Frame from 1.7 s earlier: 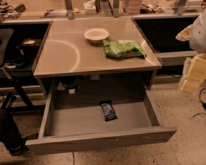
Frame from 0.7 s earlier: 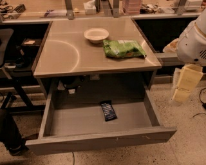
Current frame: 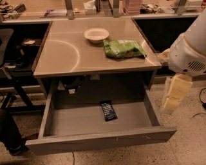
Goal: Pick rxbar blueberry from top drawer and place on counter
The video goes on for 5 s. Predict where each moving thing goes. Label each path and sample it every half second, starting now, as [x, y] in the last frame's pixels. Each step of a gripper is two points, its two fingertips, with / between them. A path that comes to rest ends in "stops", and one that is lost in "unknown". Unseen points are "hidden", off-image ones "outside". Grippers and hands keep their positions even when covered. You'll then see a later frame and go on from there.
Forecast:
robot gripper with yellow fingers: [166, 112]/[157, 58] [144, 126]/[138, 76] [137, 131]/[132, 83] [119, 123]/[122, 84] [110, 120]/[117, 85] [106, 120]/[115, 87] [101, 120]/[112, 89] [102, 120]/[114, 90] [99, 119]/[115, 92] [97, 117]/[116, 95] [98, 118]/[117, 96]

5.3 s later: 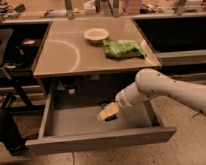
dark blue rxbar blueberry: [108, 111] [108, 111] [108, 111] [108, 111] [108, 111] [108, 111] [108, 111] [101, 119] [98, 121] stops
robot gripper with yellow fingers: [99, 119]/[117, 97] [99, 119]/[117, 97] [97, 119]/[116, 98] [96, 118]/[114, 98] [94, 119]/[113, 100] [95, 118]/[112, 101] [99, 116]/[109, 105] [102, 116]/[106, 111] [103, 116]/[105, 112] stops

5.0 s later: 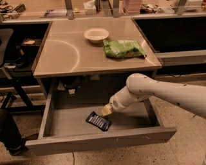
robot gripper with yellow fingers: [103, 115]/[105, 112] [100, 116]/[107, 109] [93, 119]/[111, 100] [93, 119]/[112, 100] [93, 120]/[112, 101] [92, 121]/[111, 101] [90, 122]/[109, 101] [87, 123]/[106, 101] [85, 125]/[104, 102] [83, 125]/[103, 102] [82, 124]/[101, 102]

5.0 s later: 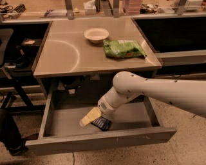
robot gripper with yellow fingers: [82, 124]/[101, 102] [81, 126]/[101, 105] [82, 126]/[101, 108] [83, 126]/[101, 108] [81, 127]/[101, 106] [86, 122]/[107, 101] [82, 125]/[103, 104] [79, 128]/[101, 107] [77, 131]/[99, 111] [79, 130]/[98, 114] [84, 127]/[95, 117]

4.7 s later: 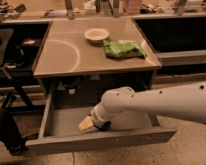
dark blue rxbar blueberry: [98, 122] [96, 123] [93, 125] [91, 127] [93, 126] [94, 123] [96, 119] [99, 116] [100, 109] [101, 104] [100, 105]
robot gripper with yellow fingers: [79, 130]/[97, 114] [86, 126]/[94, 119] [88, 126]/[92, 121] [88, 125]/[91, 122] [91, 123]/[93, 121] [92, 118]/[95, 116] [94, 115]/[97, 112] [97, 111]/[99, 108] [99, 103]/[101, 101] [101, 96]/[102, 93] [101, 88]/[103, 85]

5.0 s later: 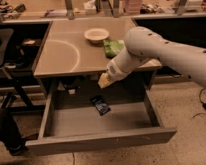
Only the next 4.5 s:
robot gripper with yellow fingers: [101, 88]/[103, 85] [101, 88]/[103, 85] [101, 88]/[103, 85] [98, 89]/[105, 82] [89, 90]/[112, 73] [86, 93]/[111, 76] [81, 98]/[110, 85] [77, 102]/[110, 92] [76, 103]/[110, 94] [77, 104]/[112, 97]

